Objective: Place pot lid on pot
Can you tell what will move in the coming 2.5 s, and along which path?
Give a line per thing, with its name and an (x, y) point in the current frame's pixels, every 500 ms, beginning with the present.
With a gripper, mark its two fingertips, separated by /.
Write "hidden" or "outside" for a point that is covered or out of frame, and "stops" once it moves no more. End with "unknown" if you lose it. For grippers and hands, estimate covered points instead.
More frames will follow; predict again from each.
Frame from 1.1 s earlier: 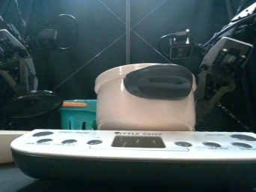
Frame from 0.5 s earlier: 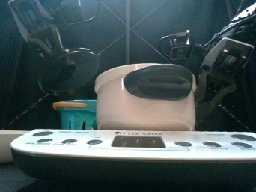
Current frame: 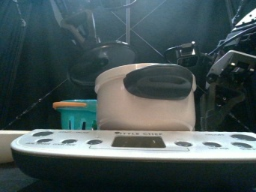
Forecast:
dark transparent pot lid: (102, 64) (119, 62) (136, 60) (146, 61) (146, 66) (146, 71)
robot's left gripper: (97, 61)/(88, 43) (124, 59)/(110, 41) (138, 58)/(123, 37) (138, 62)/(123, 42) (138, 67)/(125, 49) (136, 71)/(121, 51)
robot's right gripper: (209, 118)/(204, 123) (216, 121)/(210, 126) stops

